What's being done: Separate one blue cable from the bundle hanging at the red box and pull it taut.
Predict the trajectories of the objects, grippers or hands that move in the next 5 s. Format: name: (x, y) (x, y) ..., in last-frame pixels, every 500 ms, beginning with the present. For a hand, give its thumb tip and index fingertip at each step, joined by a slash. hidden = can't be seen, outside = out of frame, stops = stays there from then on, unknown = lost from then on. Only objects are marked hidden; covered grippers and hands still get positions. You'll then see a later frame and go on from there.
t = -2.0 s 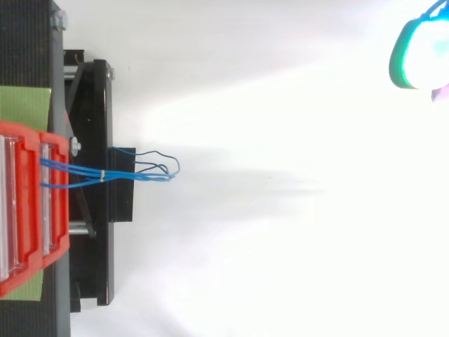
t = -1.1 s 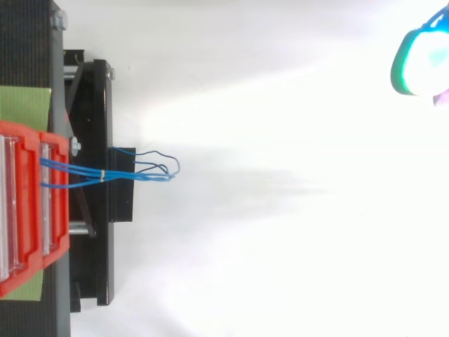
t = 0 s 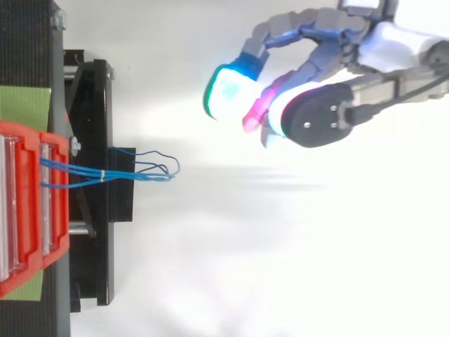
blue cable bundle: (115, 172) (115, 172) (115, 172) (115, 172) (114, 183) (116, 188) (122, 179) (130, 172) (134, 175) (137, 179) (138, 184)
five-fingered robot hand: (274, 125)/(222, 117) (206, 143)/(168, 128) (162, 160)/(129, 129) (154, 190)/(113, 155) (150, 240)/(108, 201) (150, 246)/(107, 212) (151, 219)/(116, 197) (156, 201)/(130, 188) (158, 197)/(139, 193) (162, 199)/(147, 199) (165, 215)/(146, 206)

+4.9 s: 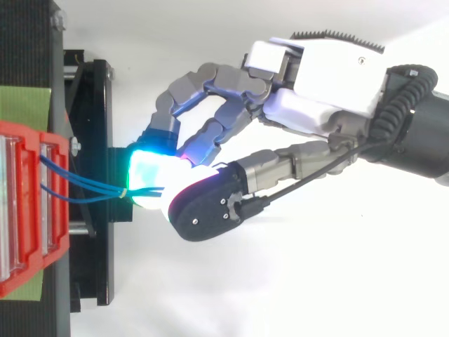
blue cable bundle: (138, 185) (139, 180) (139, 180) (139, 180) (139, 184) (140, 187) (140, 190) (138, 192) stops
five-fingered robot hand: (167, 218)/(147, 207) (156, 206)/(141, 202) (156, 212)/(136, 206) (155, 218)/(132, 211) (153, 222)/(134, 218) (151, 227)/(136, 225) (152, 237)/(139, 231) (155, 244)/(141, 232) (159, 253)/(141, 234) (151, 218)/(142, 236) (151, 230)/(141, 238)

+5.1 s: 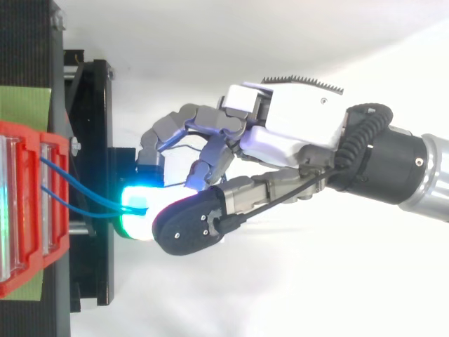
five-fingered robot hand: (152, 232)/(140, 239) (147, 249)/(142, 242) (154, 256)/(138, 245) (148, 249)/(141, 246) (152, 261)/(145, 246) (148, 254)/(145, 247) (147, 247)/(148, 247) (154, 259)/(157, 245) (152, 242)/(152, 247) (145, 234)/(154, 245) (152, 246)/(147, 246)

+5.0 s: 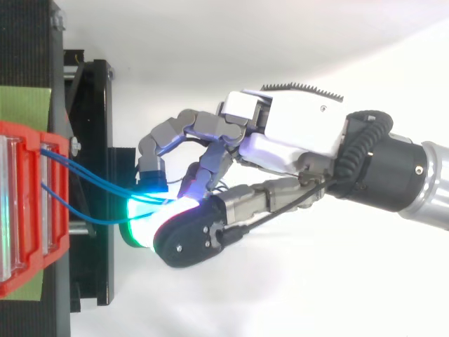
blue cable bundle: (141, 196) (142, 189) (141, 181) (142, 174) (144, 168) (145, 161) (143, 162) (143, 156) (142, 162) (144, 172) (145, 179)
five-fingered robot hand: (152, 246)/(147, 246) (141, 227)/(148, 242) (148, 232)/(151, 228) (150, 227)/(154, 214) (150, 215)/(157, 201) (150, 203)/(160, 187) (160, 207)/(159, 179) (156, 172)/(155, 166) (159, 168)/(145, 172) (152, 195)/(142, 192) (147, 218)/(145, 206)

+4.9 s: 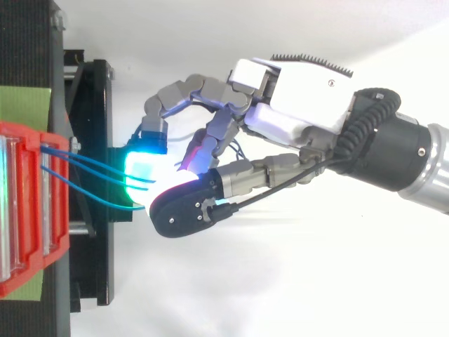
blue cable bundle: (145, 178) (145, 183) (142, 182) (144, 183) (145, 175) (145, 161) (144, 166) (142, 172) (143, 173) stops
five-fingered robot hand: (147, 217)/(143, 205) (149, 222)/(152, 208) (142, 213)/(133, 206) (149, 223)/(141, 207) (155, 221)/(146, 199) (162, 211)/(148, 183) (158, 189)/(147, 174) (155, 192)/(139, 177) (151, 206)/(135, 190) (153, 218)/(140, 196) (162, 231)/(150, 197)

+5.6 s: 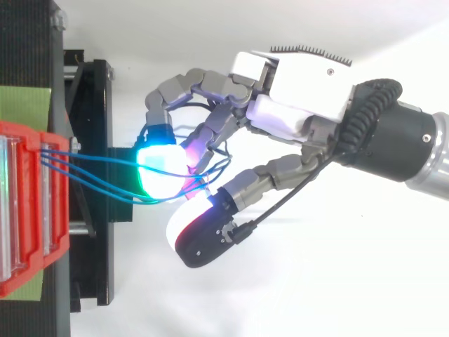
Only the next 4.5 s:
blue cable bundle: (145, 176) (148, 175) (150, 175) (152, 174) (154, 173) (154, 173) (155, 176) stops
five-fingered robot hand: (173, 247)/(161, 198) (167, 233)/(162, 197) (163, 224)/(162, 197) (167, 229)/(163, 198) (173, 230)/(168, 195) (165, 201)/(168, 195) (165, 214)/(167, 202) (163, 211)/(166, 203) (162, 207)/(166, 204) (161, 204)/(165, 205)

